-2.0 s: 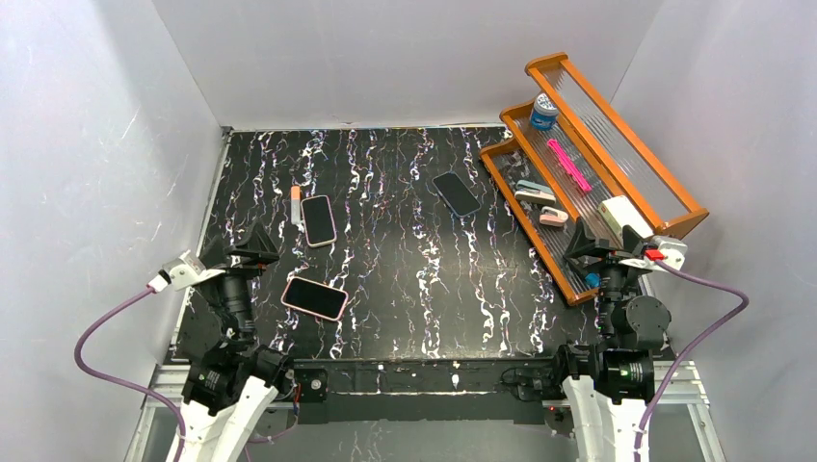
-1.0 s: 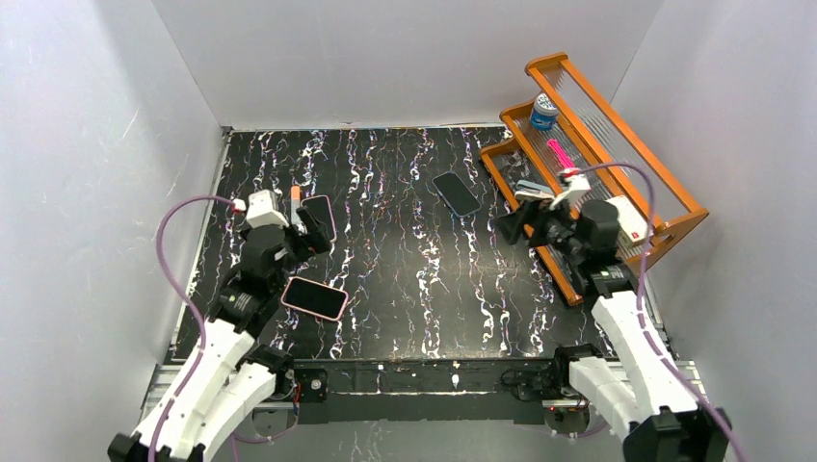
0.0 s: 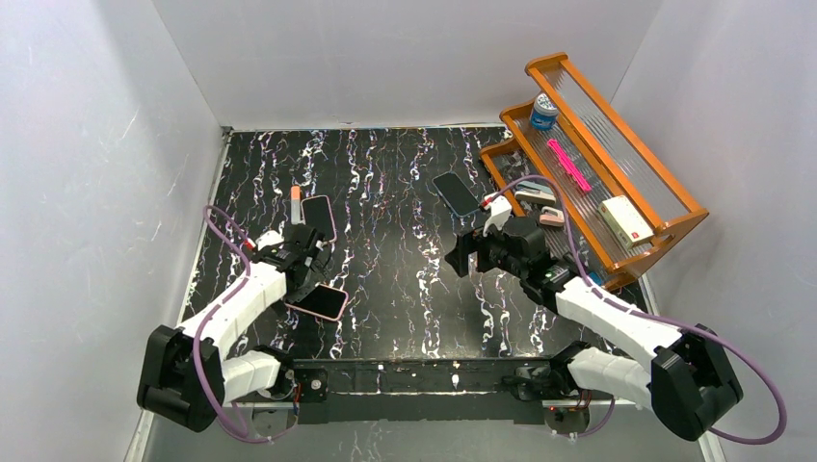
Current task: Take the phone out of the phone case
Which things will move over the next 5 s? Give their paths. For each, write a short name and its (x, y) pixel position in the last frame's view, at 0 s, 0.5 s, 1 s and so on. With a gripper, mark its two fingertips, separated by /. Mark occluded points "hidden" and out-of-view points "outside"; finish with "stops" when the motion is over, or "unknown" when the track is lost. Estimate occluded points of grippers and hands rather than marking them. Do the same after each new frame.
black smartphone: (314, 299) (314, 299) (314, 301) (332, 292) (357, 280) (380, 269) (388, 267) (391, 256) (403, 239) (404, 228) (395, 215)
pink phone case: (314, 299) (314, 299) (314, 301) (332, 292) (357, 280) (380, 269) (388, 267) (391, 256) (403, 239) (404, 228) (395, 215)
robot's left gripper: (284, 305)/(314, 280) (292, 312)/(317, 283) (294, 312)/(317, 284) (297, 305)/(321, 285) (346, 271)/(371, 257) (371, 270)/(391, 258) (377, 270)/(396, 259) (369, 248)/(392, 239) (382, 235)/(401, 233) (403, 220)/(409, 217) (410, 215)/(411, 215)
robot's right gripper: (445, 256)/(473, 244) (446, 259)/(473, 246) (445, 261)/(471, 249) (444, 249)/(473, 244) (421, 264)/(444, 257) (397, 282)/(416, 279) (394, 281)/(395, 281) (397, 269)/(398, 269) (418, 249)/(419, 249) (418, 242)/(418, 242) (413, 236)/(412, 236)

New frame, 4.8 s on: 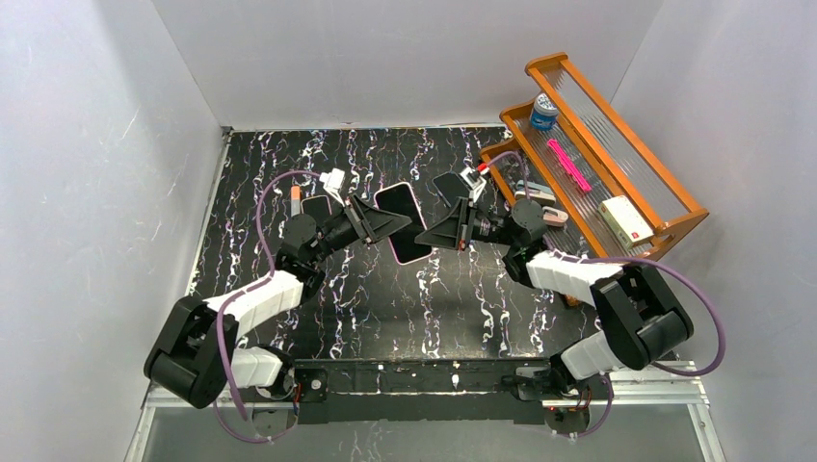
black smartphone: (403, 223) (385, 204) (375, 202) (375, 205) (376, 205) (377, 207) (380, 203) (380, 206) (382, 215) (385, 221) (387, 223)
pink phone case: (403, 223) (385, 204) (375, 202) (375, 205) (376, 205) (377, 207) (380, 203) (380, 206) (382, 215) (385, 221) (387, 223)
robot's left gripper: (409, 219)/(410, 218) (402, 209)/(402, 208) (376, 197)/(376, 195) (381, 199)/(381, 198) (379, 198)/(379, 196) (384, 202)/(383, 200) (385, 196)/(386, 193) (384, 202)/(385, 201) (390, 211)/(392, 211) (394, 219)/(394, 220) (396, 221)/(397, 222)
robot's right gripper: (415, 238)/(415, 237) (411, 235)/(411, 234) (399, 238)/(400, 235) (387, 241)/(388, 239) (387, 239)/(387, 239) (388, 246)/(388, 246) (390, 239)/(390, 239) (402, 245)/(410, 235) (403, 262)/(411, 240) (396, 261)/(397, 247) (397, 266)/(396, 260)

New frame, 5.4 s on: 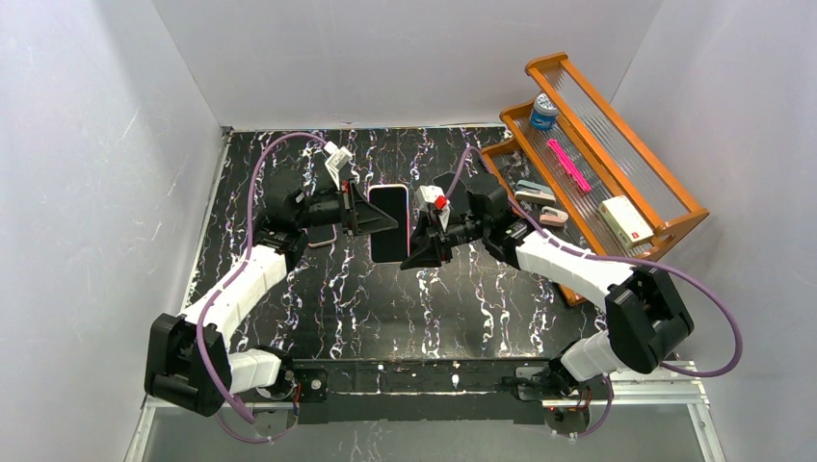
black smartphone: (389, 223) (389, 222) (389, 220) (389, 215) (391, 212) (392, 212) (391, 211) (389, 207) (389, 202) (397, 207) (404, 219)
pink phone case: (389, 223) (389, 222) (389, 220) (389, 215) (391, 212) (392, 212) (391, 211) (389, 207) (389, 202) (397, 207) (404, 219)
robot's left gripper: (398, 222)/(399, 223) (400, 220)/(400, 221) (401, 219)/(402, 219) (400, 212)/(400, 213) (407, 207)/(407, 208) (404, 207)/(405, 208) (402, 208)/(403, 208) (402, 203)/(403, 203) (397, 218)/(401, 210) (369, 212)/(390, 211) (381, 222)/(408, 239)
robot's right gripper: (399, 266)/(397, 259) (399, 264)/(397, 257) (399, 263)/(397, 256) (398, 254)/(397, 248) (400, 241)/(400, 239) (403, 242)/(403, 240) (404, 235)/(404, 231) (404, 229)/(404, 228) (401, 218)/(402, 218) (406, 224)/(407, 225) (410, 235)/(411, 236)

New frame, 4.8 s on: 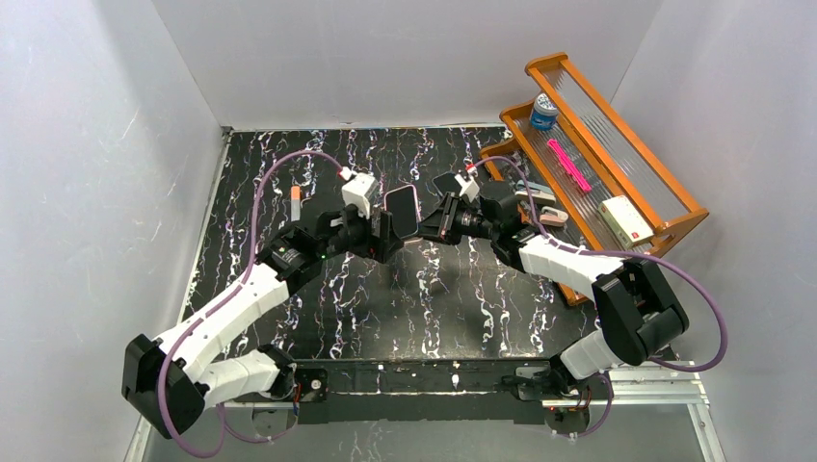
black smartphone: (402, 213) (406, 228) (408, 235) (407, 238) (407, 241) (404, 248) (401, 249) (391, 253) (376, 252) (373, 250) (379, 240)
pink phone case: (402, 213) (406, 228) (408, 235) (407, 238) (407, 241) (404, 248) (401, 249) (391, 253) (376, 252) (373, 250) (379, 240)
robot's left gripper: (375, 229)/(402, 241) (398, 227)/(415, 243) (395, 230)/(408, 244) (392, 239)/(404, 253) (390, 241)/(402, 255) (396, 252)/(398, 254) (394, 253)/(395, 256) (384, 253)/(386, 255) (376, 249)/(378, 251) (371, 247)/(373, 249) (382, 246)/(391, 257)
robot's right gripper: (409, 231)/(410, 232) (409, 238)/(410, 239) (405, 245)/(406, 247) (402, 250)/(403, 251) (401, 252)/(402, 253) (401, 253)/(402, 255) (398, 253)/(399, 254) (389, 256)/(390, 257) (380, 252)/(381, 254) (376, 254)/(377, 255) (390, 244)/(391, 246)

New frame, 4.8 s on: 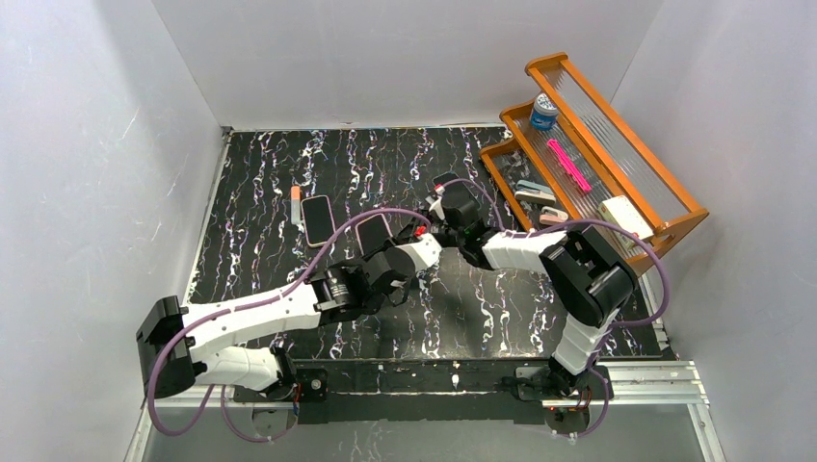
black smartphone: (378, 241) (382, 239) (386, 238) (388, 238) (390, 239) (393, 241) (394, 243) (378, 242) (366, 238) (380, 250) (388, 261)
pink phone case: (378, 241) (382, 239) (386, 238) (388, 238) (390, 239) (393, 241) (394, 243) (392, 249) (408, 255) (421, 258) (427, 260)
robot's left gripper: (381, 248)/(387, 255) (376, 239)/(394, 260) (366, 224)/(392, 244) (373, 230)/(397, 250) (370, 228)/(394, 248) (371, 231)/(390, 250) (378, 243)/(379, 245) (364, 233)/(366, 235) (349, 224)/(351, 225) (368, 250)/(370, 251) (378, 261)/(379, 263)
robot's right gripper: (383, 247)/(385, 248) (388, 237)/(389, 239) (391, 245)/(393, 247) (392, 246)/(393, 247) (392, 246)/(393, 248) (390, 248)/(392, 250) (390, 248)/(391, 250) (396, 256)/(397, 257) (413, 270)/(414, 271) (434, 272)/(436, 274) (432, 276)/(434, 277)

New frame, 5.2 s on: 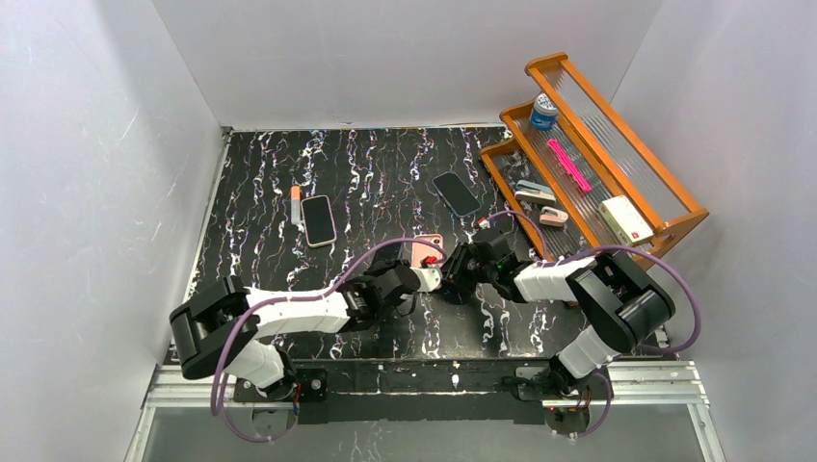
robot's left gripper: (380, 263)/(381, 265) (381, 265)/(384, 272) (378, 266)/(386, 289) (382, 264)/(397, 297) (355, 241)/(391, 248) (373, 259)/(403, 251) (368, 258)/(399, 249) (306, 212)/(346, 207) (282, 217)/(325, 213) (285, 217)/(328, 215) (291, 217)/(333, 217)
robot's right gripper: (430, 277)/(436, 281) (435, 274)/(449, 281) (441, 270)/(460, 278) (433, 260)/(460, 268) (423, 258)/(448, 264) (413, 259)/(436, 265) (413, 256)/(438, 259) (430, 205)/(459, 197) (437, 189)/(462, 179) (441, 198)/(466, 188) (446, 201)/(467, 192)

